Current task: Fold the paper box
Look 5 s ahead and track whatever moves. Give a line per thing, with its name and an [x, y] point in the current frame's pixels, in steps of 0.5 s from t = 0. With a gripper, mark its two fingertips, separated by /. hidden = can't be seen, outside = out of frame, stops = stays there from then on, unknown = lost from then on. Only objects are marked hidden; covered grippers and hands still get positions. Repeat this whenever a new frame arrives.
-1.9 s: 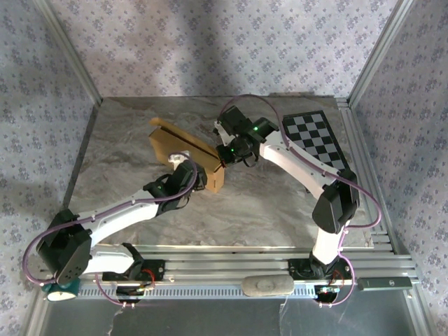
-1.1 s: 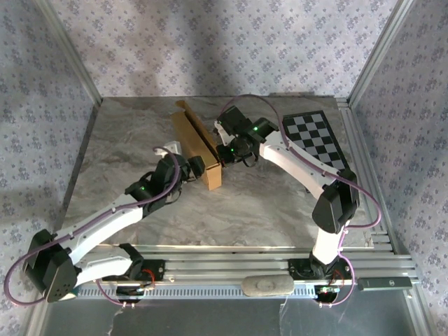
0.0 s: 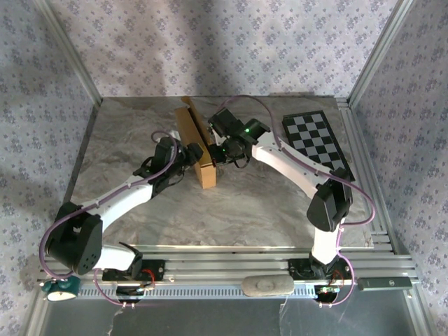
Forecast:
brown cardboard box: [196, 143] [195, 143] [195, 144] [195, 145] [194, 146] [193, 148] [190, 149] [187, 151] [185, 153] stops
robot's left gripper: [193, 155]/[200, 150] [196, 155]/[200, 151] [199, 156]/[202, 152] [201, 157]/[204, 153] [202, 157]/[204, 153] [202, 157]/[204, 153] [201, 158]/[203, 154] stops
robot's right gripper: [217, 160]/[217, 160] [220, 157]/[220, 157] [223, 155]/[223, 155] [224, 154]/[224, 154] [224, 153]/[224, 153] [224, 153]/[224, 153] [223, 151]/[223, 151] [222, 152]/[222, 152] [220, 152]/[220, 152] [220, 153]/[220, 153] [222, 160]/[222, 160]

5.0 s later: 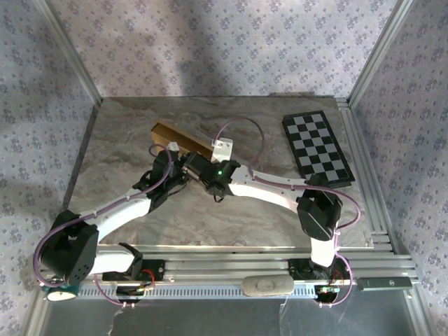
brown cardboard box: [187, 155] [184, 158] [181, 161] [179, 166] [180, 172] stops
robot's left gripper: [200, 161]/[203, 157] [186, 171]/[193, 160] [118, 156]/[129, 147] [121, 167]/[132, 162] [124, 170]/[135, 167] [128, 167]/[141, 166] [125, 161]/[140, 161] [134, 158]/[142, 158] [137, 157]/[137, 157] [134, 153]/[134, 153] [136, 153]/[136, 153]

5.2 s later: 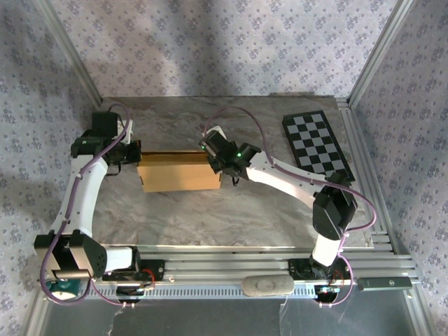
brown cardboard box: [179, 171] [181, 169] [181, 168] [180, 168] [180, 168] [181, 167] [181, 167] [182, 167] [185, 167] [188, 168] [190, 164]
robot's left gripper: [138, 155]/[138, 155] [141, 153]/[141, 153] [140, 153]/[140, 153] [139, 154]/[139, 154] [140, 153]/[140, 153] [140, 150]/[140, 150] [141, 150]/[141, 150] [142, 150]/[142, 150] [143, 149]/[143, 149] [146, 153]/[146, 153] [148, 155]/[148, 155]
robot's right gripper: [221, 155]/[221, 155] [224, 155]/[224, 155] [224, 154]/[224, 154] [222, 153]/[222, 153] [222, 151]/[222, 151] [223, 151]/[223, 151] [223, 149]/[223, 149] [224, 148]/[224, 148] [223, 147]/[223, 147] [226, 145]/[226, 145] [227, 139]/[227, 139]

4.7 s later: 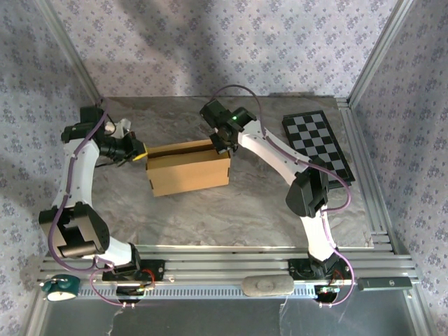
brown cardboard box: [188, 167] [191, 161] [191, 162] [193, 164] [195, 163] [195, 163] [194, 157] [190, 150] [184, 147] stops
robot's left gripper: [147, 153]/[147, 153] [149, 156]/[149, 156] [150, 159]/[150, 159] [150, 158]/[150, 158] [152, 159]/[152, 159] [152, 159]/[152, 159] [152, 159]/[152, 159] [154, 162]/[154, 162] stops
robot's right gripper: [227, 143]/[227, 143] [227, 138]/[227, 138] [227, 140]/[227, 140] [223, 146]/[229, 143] [231, 152]/[245, 152] [185, 176]/[196, 180] [182, 162]/[189, 169] [184, 153]/[191, 160] [182, 147]/[188, 153] [177, 146]/[182, 152] [174, 147]/[180, 153]

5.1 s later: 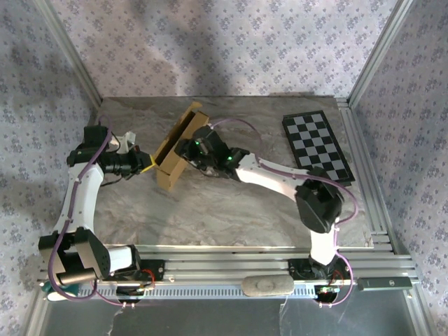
brown cardboard box: [181, 146] [181, 146] [176, 146] [175, 146] [173, 146] [171, 146] [175, 149] [181, 153] stops
robot's left gripper: [154, 164]/[154, 164] [154, 163]/[154, 163] [153, 163]/[153, 163] [157, 163]/[157, 163] [163, 165]/[163, 165] [159, 167]/[159, 167] [159, 172]/[159, 172] [167, 178]/[167, 178] stops
robot's right gripper: [177, 149]/[185, 155] [180, 157]/[190, 164] [171, 156]/[178, 162] [169, 155]/[175, 160] [168, 154]/[174, 159] [163, 160]/[170, 165] [216, 121]/[226, 120] [233, 129]/[242, 121] [224, 124]/[228, 114] [211, 120]/[213, 111] [205, 118]/[207, 110]

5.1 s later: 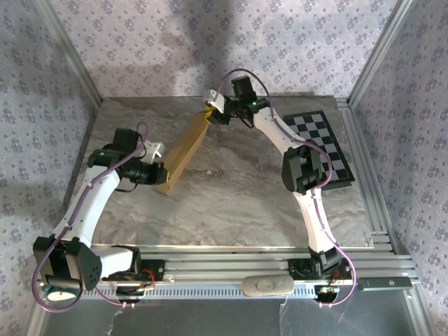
brown cardboard box: [183, 153] [183, 153] [187, 153] [191, 154] [188, 158] [187, 159] [186, 160] [188, 162] [188, 161] stops
robot's left gripper: [167, 178]/[167, 178] [160, 176]/[160, 176] [158, 171]/[158, 171] [158, 170]/[158, 170] [152, 166]/[158, 163] [145, 178]/[147, 156] [154, 180]/[146, 155] [156, 174]/[152, 155] [156, 171]/[153, 155] stops
robot's right gripper: [205, 117]/[206, 112] [206, 117]/[206, 117] [213, 119]/[213, 119] [220, 122]/[220, 122] [221, 129]/[221, 129] [220, 130]/[220, 130] [220, 132]/[220, 132] [220, 134]/[220, 134] stops

